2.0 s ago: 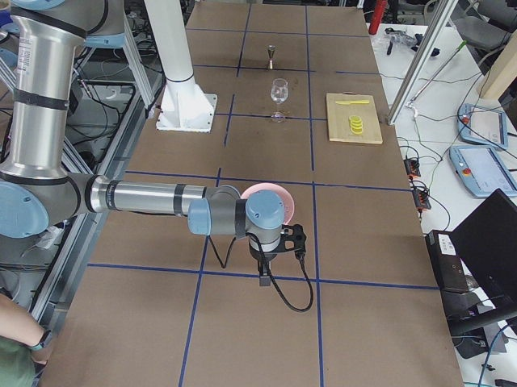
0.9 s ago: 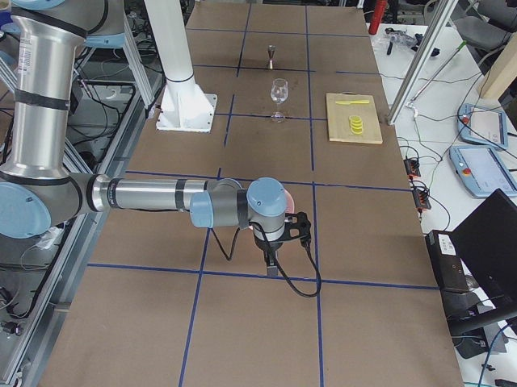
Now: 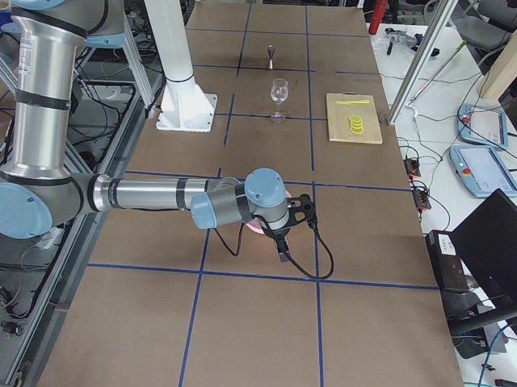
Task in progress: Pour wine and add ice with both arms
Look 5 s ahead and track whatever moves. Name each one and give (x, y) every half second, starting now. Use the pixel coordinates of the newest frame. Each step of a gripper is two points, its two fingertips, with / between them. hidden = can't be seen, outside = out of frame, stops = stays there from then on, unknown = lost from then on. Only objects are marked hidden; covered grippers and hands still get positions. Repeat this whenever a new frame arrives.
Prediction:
robot's left gripper: outside outside (297, 10)/(290, 16) (290, 29)/(285, 36) (280, 39)/(276, 47) (274, 45)/(271, 53) (271, 53)/(268, 62) (270, 59)/(267, 67) (269, 63)/(267, 68) stops

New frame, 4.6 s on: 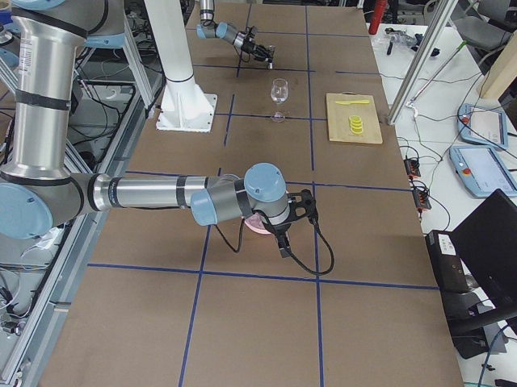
steel jigger: (271, 56) (272, 55) (272, 53) (274, 52) (278, 55) (281, 60) (283, 65) stops
robot's left gripper: (268, 65)/(267, 68) (269, 64)/(268, 66) (270, 62)/(269, 64) (271, 60)/(270, 62) (277, 64)/(276, 66) (282, 71)/(280, 73) (284, 76)/(282, 79) (286, 74)/(284, 78) (289, 70)/(287, 75) stops
robot's right gripper: (280, 224)/(287, 251) (280, 224)/(287, 251) (280, 223)/(287, 251) (280, 224)/(287, 251) (280, 225)/(287, 252) (278, 226)/(285, 254) (276, 228)/(283, 255) (275, 229)/(281, 257) stops

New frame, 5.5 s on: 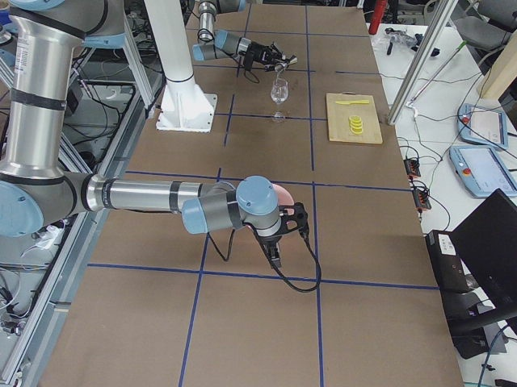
steel jigger: (286, 65) (286, 62) (286, 60) (285, 53) (282, 46) (278, 39) (274, 32) (269, 30) (268, 33) (268, 37) (273, 44)
robot's left gripper: (286, 68)/(285, 71) (286, 66)/(285, 70) (286, 64)/(285, 67) (284, 59)/(283, 63) (283, 51)/(282, 56) (279, 44)/(278, 48) (273, 38)/(272, 42) (265, 36)/(262, 40) (264, 41)/(261, 43) (266, 46)/(264, 47) (271, 52)/(269, 54)

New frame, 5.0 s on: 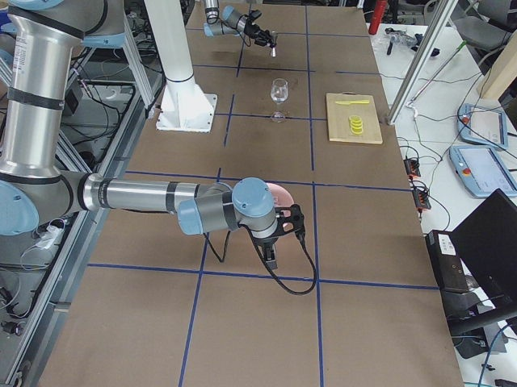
steel jigger: (273, 44) (274, 51) (273, 54) stops
robot's left gripper: (271, 53)/(269, 54) (272, 59)/(270, 61) (270, 64)/(268, 65) (270, 65)/(268, 67) (269, 65)/(268, 67) (269, 66)/(268, 67) (270, 64)/(266, 68) (273, 58)/(266, 65) (279, 49)/(272, 56) (292, 38)/(284, 46) (315, 15)/(306, 26)

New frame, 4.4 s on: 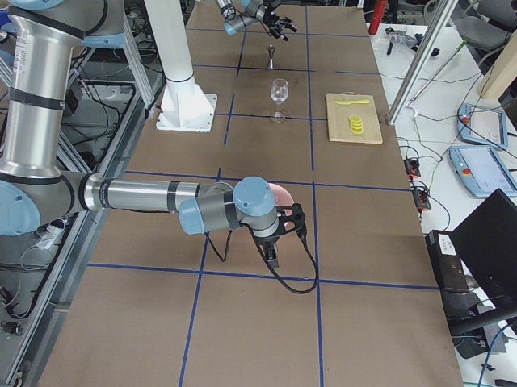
robot's left gripper: (290, 39)/(282, 47) (312, 19)/(304, 29) outside/(317, 1) outside outside/(291, 1) outside/(277, 2) stops
robot's right gripper: (270, 234)/(275, 262) (271, 234)/(275, 262) (271, 233)/(275, 261) (271, 233)/(275, 261) (271, 233)/(275, 261) (273, 223)/(278, 251) (275, 188)/(278, 214) (269, 183)/(273, 206) (265, 186)/(273, 205) (265, 195)/(278, 210) (266, 202)/(280, 216)

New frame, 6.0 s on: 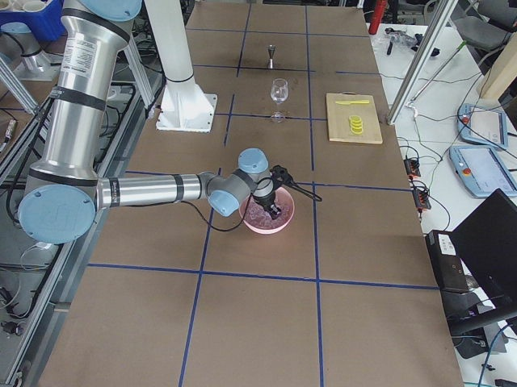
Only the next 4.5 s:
clear ice cube: (277, 217) (278, 208) (278, 186) (280, 135) (281, 94) (282, 86) (281, 80) (280, 83) (279, 89) (279, 98)
robot's right gripper: (267, 210)/(274, 218) (269, 209)/(273, 213) (273, 178)/(277, 182) (284, 120)/(287, 125) (279, 90)/(280, 94) (280, 77)/(281, 81) (282, 78)/(282, 81) (278, 76)/(279, 83) (278, 72)/(280, 85) (293, 87)/(297, 100)

